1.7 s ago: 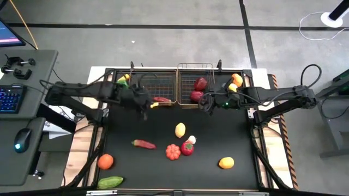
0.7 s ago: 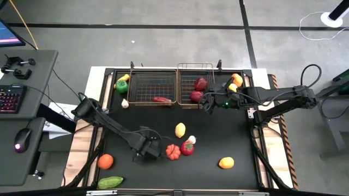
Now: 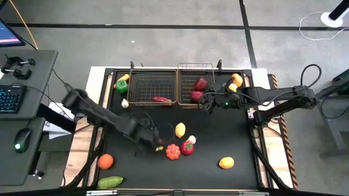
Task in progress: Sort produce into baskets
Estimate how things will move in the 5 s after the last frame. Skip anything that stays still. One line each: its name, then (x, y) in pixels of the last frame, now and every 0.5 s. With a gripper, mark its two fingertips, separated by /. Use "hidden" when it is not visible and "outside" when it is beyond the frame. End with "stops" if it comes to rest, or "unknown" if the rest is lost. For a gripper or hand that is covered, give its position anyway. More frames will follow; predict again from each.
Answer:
red chili pepper: (154, 140) (149, 107) (146, 88) stops
green bell pepper: (122, 87) (122, 87) (122, 87) (122, 87) (122, 87) (122, 87) (122, 87) (122, 87) (121, 87) (121, 87) (121, 79)
robot's left gripper: (149, 137)/(149, 140) (151, 81)/(155, 88) (137, 59)/(144, 66) (117, 68)/(126, 71) (118, 70)/(129, 73) (115, 70)/(125, 78) (117, 76)/(121, 88) (120, 79)/(122, 91) (120, 81)/(122, 93) (119, 82)/(122, 92) (118, 80)/(120, 87)
robot's right gripper: (199, 101)/(206, 92) (197, 98)/(205, 90) (197, 95)/(206, 91) (197, 91)/(206, 88) (197, 93)/(205, 88) (197, 94)/(205, 88) (196, 92)/(204, 86) stops

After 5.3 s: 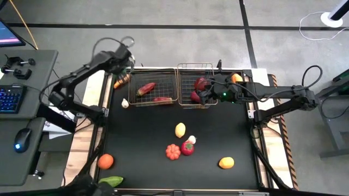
green bell pepper: (122, 71) (138, 73) (143, 80) hidden (147, 94) stops
robot's left gripper: (116, 67)/(120, 74) (134, 72)/(139, 78) (139, 74)/(147, 83) (155, 95)/(159, 105) (156, 126)/(160, 136) (160, 127)/(163, 138) (149, 136)/(149, 150) (149, 134)/(150, 147) (149, 133)/(151, 144) (150, 128)/(153, 138) (150, 128)/(154, 138)
robot's right gripper: (196, 91)/(204, 86) (196, 91)/(204, 86) (196, 90)/(204, 85) (196, 92)/(204, 86) (196, 108)/(200, 98) (189, 130)/(192, 121) (180, 157)/(186, 146) (186, 155)/(190, 144) stops

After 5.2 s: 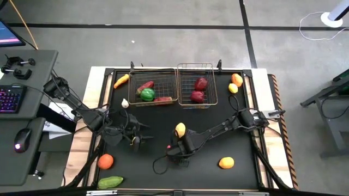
red tomato: hidden hidden (187, 152) hidden (185, 158) hidden hidden hidden hidden (189, 91) (189, 87)
robot's left gripper: (150, 128)/(154, 138) (150, 128)/(154, 138) (150, 128)/(154, 138) (150, 129)/(154, 139) (150, 129)/(154, 139) (151, 127)/(155, 137) (136, 96)/(134, 108) (134, 96)/(131, 110) (129, 94)/(124, 107) (129, 93)/(124, 107) (133, 101)/(129, 115)
robot's right gripper: (184, 156)/(187, 144) (183, 156)/(186, 144) (183, 157)/(188, 144) (183, 159)/(188, 146) (182, 163)/(189, 150) (187, 162)/(191, 151) (187, 125)/(194, 115) (194, 88)/(204, 84) (192, 93)/(201, 89) (191, 90)/(203, 86) (199, 129)/(210, 120)

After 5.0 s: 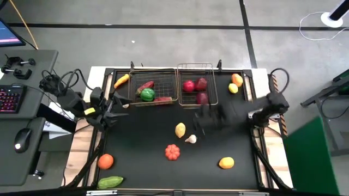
yellow lemon: (226, 163) hidden hidden hidden hidden (197, 102) (195, 89) (191, 100) (191, 103) stops
robot's left gripper: (133, 101)/(129, 115) (138, 105)/(135, 118) (138, 106)/(135, 117) (140, 106)/(137, 117) (138, 101)/(138, 113) (141, 104)/(140, 118) (147, 133)/(141, 150) (154, 127)/(148, 144) (159, 126)/(161, 141) (123, 168)/(123, 184) (113, 176)/(114, 191)
robot's right gripper: (199, 129)/(210, 120) (228, 172)/(237, 160) (233, 170)/(231, 156) (229, 169)/(227, 155) (215, 161)/(215, 152) (194, 95)/(201, 88) (190, 88)/(197, 85) (188, 93)/(200, 87) (202, 85)/(212, 76) (209, 102)/(215, 93) (205, 108)/(211, 99)

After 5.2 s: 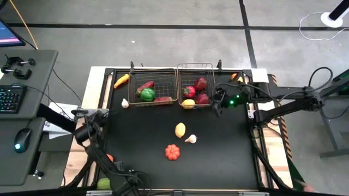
light green gourd: (110, 183) (109, 181) hidden (154, 88) (159, 93) (160, 89) stops
robot's left gripper: (114, 174)/(115, 189) (112, 175)/(112, 183) (142, 144)/(144, 150) (147, 77)/(153, 84) (158, 80)/(166, 86) (155, 82)/(157, 90) (146, 75)/(148, 82) (138, 55)/(141, 59) (140, 51)/(142, 55) (140, 50)/(142, 53) (139, 49)/(141, 52)
robot's right gripper: (203, 107)/(209, 99) (203, 108)/(208, 100) (203, 107)/(209, 99) (201, 101)/(208, 93) (200, 99)/(208, 92) (193, 101)/(200, 94) (223, 76)/(236, 78) (230, 72)/(241, 76) (233, 76)/(244, 80) (228, 83)/(240, 85) (228, 79)/(240, 81)

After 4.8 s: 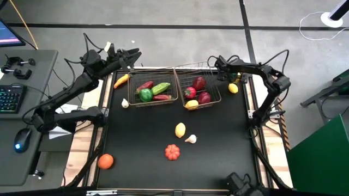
orange-brown potato: (236, 77) hidden (226, 76) (222, 77) (221, 79) (223, 80) (225, 82) (224, 82) (224, 83) (225, 76) (228, 73)
robot's right gripper: (227, 80)/(239, 81) (227, 75)/(238, 78) (220, 79)/(231, 81) (223, 68)/(234, 69) (219, 71)/(229, 73) (218, 78)/(229, 79) (219, 80)/(230, 81) (219, 79)/(231, 80) (220, 80)/(230, 82) (221, 74)/(231, 76) (224, 71)/(234, 72)

